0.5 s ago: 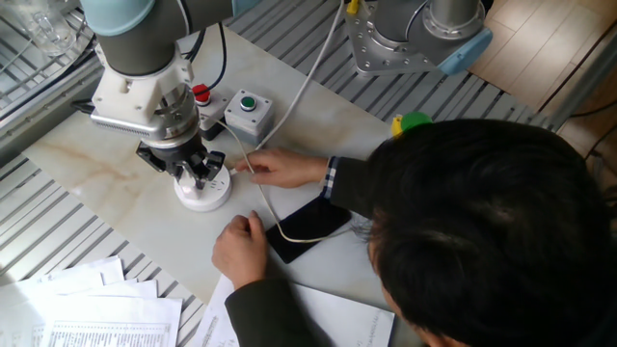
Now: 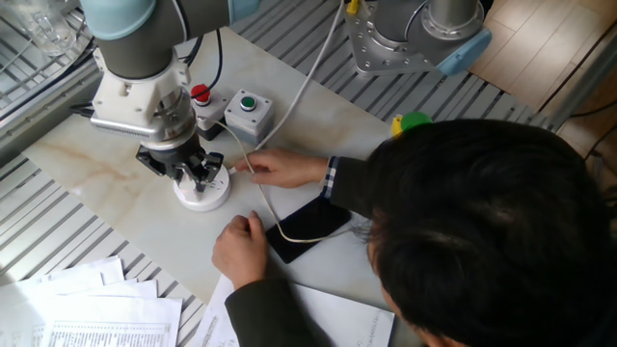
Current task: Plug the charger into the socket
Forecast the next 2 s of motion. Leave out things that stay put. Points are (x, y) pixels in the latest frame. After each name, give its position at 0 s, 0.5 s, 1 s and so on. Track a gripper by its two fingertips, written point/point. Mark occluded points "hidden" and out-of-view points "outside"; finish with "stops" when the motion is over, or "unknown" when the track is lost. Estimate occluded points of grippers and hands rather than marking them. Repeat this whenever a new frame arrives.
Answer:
gripper: (186, 189)/(186, 189) (188, 188)/(178, 186) (216, 185)/(165, 180) (188, 181)/(187, 181) (194, 174)/(193, 174)

